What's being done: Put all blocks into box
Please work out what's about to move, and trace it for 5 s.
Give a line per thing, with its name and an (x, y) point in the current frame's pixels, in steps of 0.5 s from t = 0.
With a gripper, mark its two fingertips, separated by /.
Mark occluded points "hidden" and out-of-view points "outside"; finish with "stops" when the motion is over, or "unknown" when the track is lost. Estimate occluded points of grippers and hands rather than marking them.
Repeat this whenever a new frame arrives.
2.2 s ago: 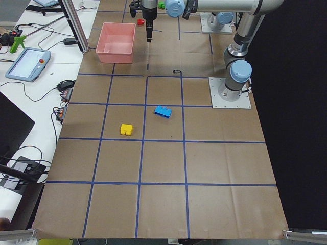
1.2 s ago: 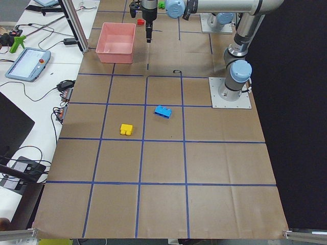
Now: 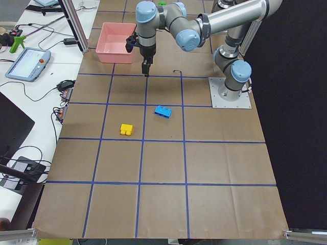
blue block: (163, 111) (163, 111) (163, 111) (163, 111) (163, 111) (163, 111) (163, 111) (164, 111) (164, 111) (157, 106) (141, 92)
robot's left gripper: (147, 76)/(151, 64) (153, 96)/(158, 83) (153, 107)/(158, 95) (155, 113)/(160, 101) (156, 115)/(161, 104) (157, 115)/(162, 104) (159, 115)/(163, 105) (160, 115)/(163, 106) (160, 114)/(163, 107) (157, 114)/(160, 106) (140, 103)/(142, 95)
robot's right gripper: outside outside outside outside outside (162, 4)/outside (161, 6)/(162, 1) (161, 8)/(162, 2) (162, 8)/(162, 3) (162, 5)/(162, 1) outside

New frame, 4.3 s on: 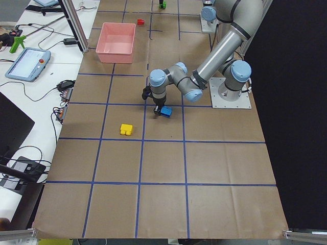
blue block: (163, 111) (147, 97) (131, 84) (119, 68) (116, 57) (118, 51) (120, 46) (120, 42) (118, 48) (115, 53) (115, 53)
green block: (162, 5) hidden hidden hidden hidden (115, 40) stops
robot's left gripper: (159, 114)/(163, 107) (148, 110)/(151, 102) (127, 89)/(129, 81) (112, 73)/(113, 65) (113, 58)/(113, 51) (115, 56)/(115, 49) (117, 47)/(117, 40) (118, 46)/(117, 40) (114, 44)/(113, 35) (106, 42)/(106, 32) (105, 65)/(105, 53)
robot's right gripper: (162, 7)/(163, 4) outside outside (122, 6)/(121, 3) (115, 19)/(114, 17) (115, 20)/(115, 17) (117, 10)/(117, 7) (128, 1)/outside (134, 11)/(134, 3) (135, 21)/(135, 14) (139, 25)/(138, 18)

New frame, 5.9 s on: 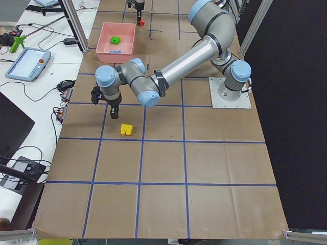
yellow block: (126, 130) (126, 130) (126, 130) (126, 130) (126, 130) (126, 130) (126, 131) (117, 111) (106, 86) (101, 67) (107, 59)
red block: (141, 22) (138, 18) (134, 14) (131, 9) (115, 13) (107, 25) (108, 41) (108, 46) stops
robot's left gripper: (117, 117)/(119, 103) (121, 128)/(123, 114) (125, 132)/(128, 118) (127, 135)/(131, 122) (127, 137)/(130, 124) (126, 137)/(129, 125) (126, 135)/(128, 127) (116, 129)/(119, 120) (101, 97)/(104, 89) (102, 60)/(102, 52) (112, 42)/(111, 36)
robot's right gripper: (139, 25)/(139, 21) (139, 25)/(139, 22) (140, 24)/(140, 21) (131, 12)/(131, 10) (111, 6)/(111, 5) (102, 21)/(103, 21) (102, 24)/(104, 24) (102, 23)/(106, 22) (114, 13)/(117, 10) outside outside

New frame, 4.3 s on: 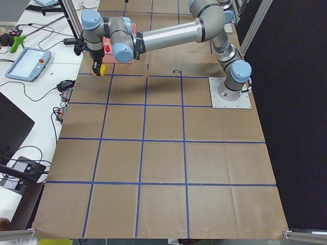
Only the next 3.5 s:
yellow block: (99, 70) (104, 62) (110, 54) (114, 48) stops
robot's left gripper: (99, 74)/(101, 66) (110, 44)/(109, 37) (114, 46)/(113, 40) (114, 46)/(113, 38) (116, 39)/(116, 30) (132, 37)/(134, 27) (151, 42)/(152, 31) (154, 42)/(155, 32)
robot's right gripper: (128, 2)/outside outside outside outside outside stops

